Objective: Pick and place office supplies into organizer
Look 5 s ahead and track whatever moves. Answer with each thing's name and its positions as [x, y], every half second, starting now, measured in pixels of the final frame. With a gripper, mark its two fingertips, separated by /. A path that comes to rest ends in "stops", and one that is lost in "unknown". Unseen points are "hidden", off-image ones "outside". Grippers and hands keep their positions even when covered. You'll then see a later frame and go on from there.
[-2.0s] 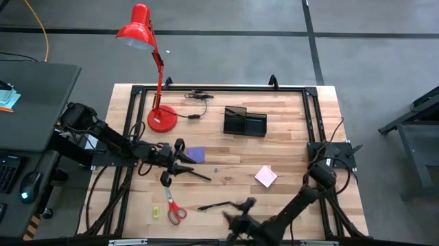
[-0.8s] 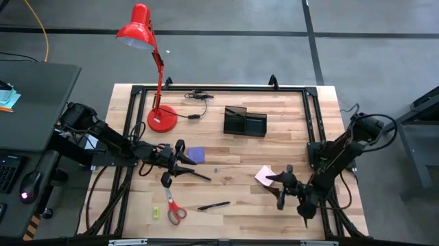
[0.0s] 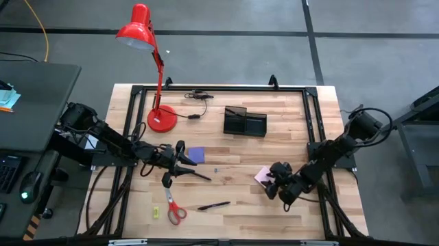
pink sticky note pad: [265, 177] [261, 185] [259, 182] [260, 170] [259, 170] [259, 169] [259, 169] [258, 169] [255, 173] stops
robot's right gripper: [261, 182]/[266, 175] [258, 188]/[262, 182] [256, 180]/[260, 173] [251, 170]/[258, 160] [255, 171]/[263, 160] [255, 174]/[263, 163] [255, 173]/[263, 163] [255, 173]/[263, 164] [249, 176]/[258, 164] [249, 180]/[259, 167] [249, 182]/[259, 169]

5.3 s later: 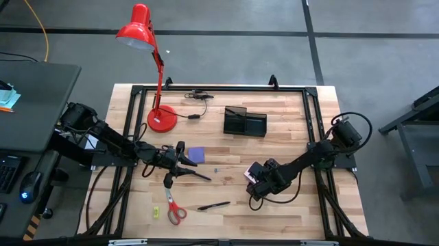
pink sticky note pad: [254, 174] [254, 173] [254, 173] [254, 172] [254, 171] [252, 172] [250, 173] [248, 169] [247, 163] [250, 152] [255, 135]
robot's right gripper: [250, 181]/[261, 168] [249, 181]/[259, 168] [248, 180]/[259, 167] [250, 177]/[260, 164] [252, 179]/[263, 166] [249, 181]/[259, 168] [247, 179]/[255, 168] [245, 175]/[254, 165] [242, 169]/[251, 159] [242, 159]/[254, 151] [248, 138]/[261, 133]

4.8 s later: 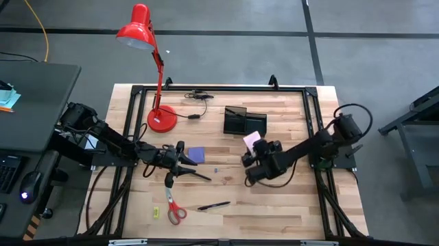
pink sticky note pad: [254, 143] [255, 123] hidden hidden hidden hidden hidden hidden hidden [254, 126] hidden
robot's right gripper: [247, 147]/[260, 141] [249, 125]/[262, 122] [250, 120]/[263, 118] [250, 123]/[263, 121] [247, 125]/[261, 121] [249, 127]/[263, 122] [257, 127]/[267, 121] [260, 117]/[261, 116] [259, 113]/[259, 113] [257, 116]/[257, 116] [248, 134]/[248, 134]

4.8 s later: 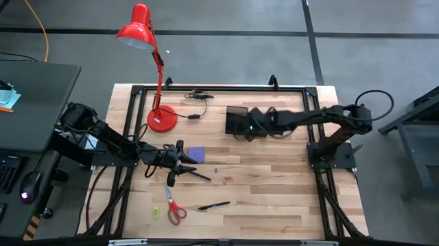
robot's right gripper: [254, 122]/[254, 122] [243, 155]/[243, 155] [235, 181]/[236, 179] [228, 184]/[233, 176] [226, 184]/[231, 176] [225, 185]/[230, 176] [224, 184]/[228, 176] [222, 185]/[227, 177] [223, 184]/[226, 178] [224, 182]/[225, 180] [222, 180]/[223, 178]

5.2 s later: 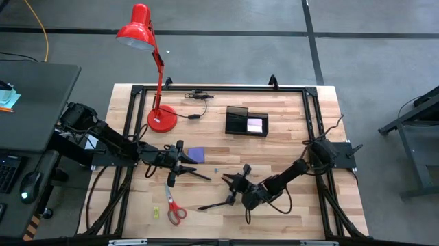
metallic paper clip: [223, 176] [226, 152] hidden hidden hidden hidden hidden hidden hidden hidden hidden
robot's right gripper: [221, 176]/[222, 175] [226, 147]/[228, 146] [236, 130]/[238, 129] [238, 124]/[240, 123] [232, 125]/[237, 122] [225, 145]/[229, 140] [217, 175]/[218, 168] [215, 177]/[215, 170] [216, 177]/[217, 170] [213, 175]/[214, 166] [214, 174]/[215, 165]

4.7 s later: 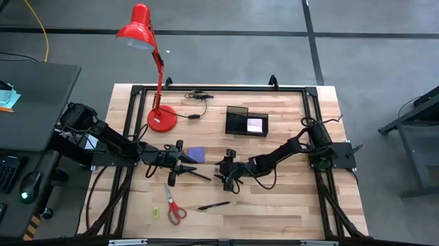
blue paper clip: [216, 170] [216, 170] [216, 170] [216, 170] [216, 171] [216, 173] [218, 156] [226, 136] hidden hidden hidden
robot's right gripper: [214, 174]/[215, 164] [214, 175]/[215, 166] [217, 174]/[218, 169] [218, 177]/[219, 171] [218, 176]/[219, 174] [216, 176]/[216, 173] [216, 157]/[217, 155] [227, 133]/[229, 132] [234, 125]/[236, 124] [234, 123]/[237, 121] [227, 141]/[232, 135]

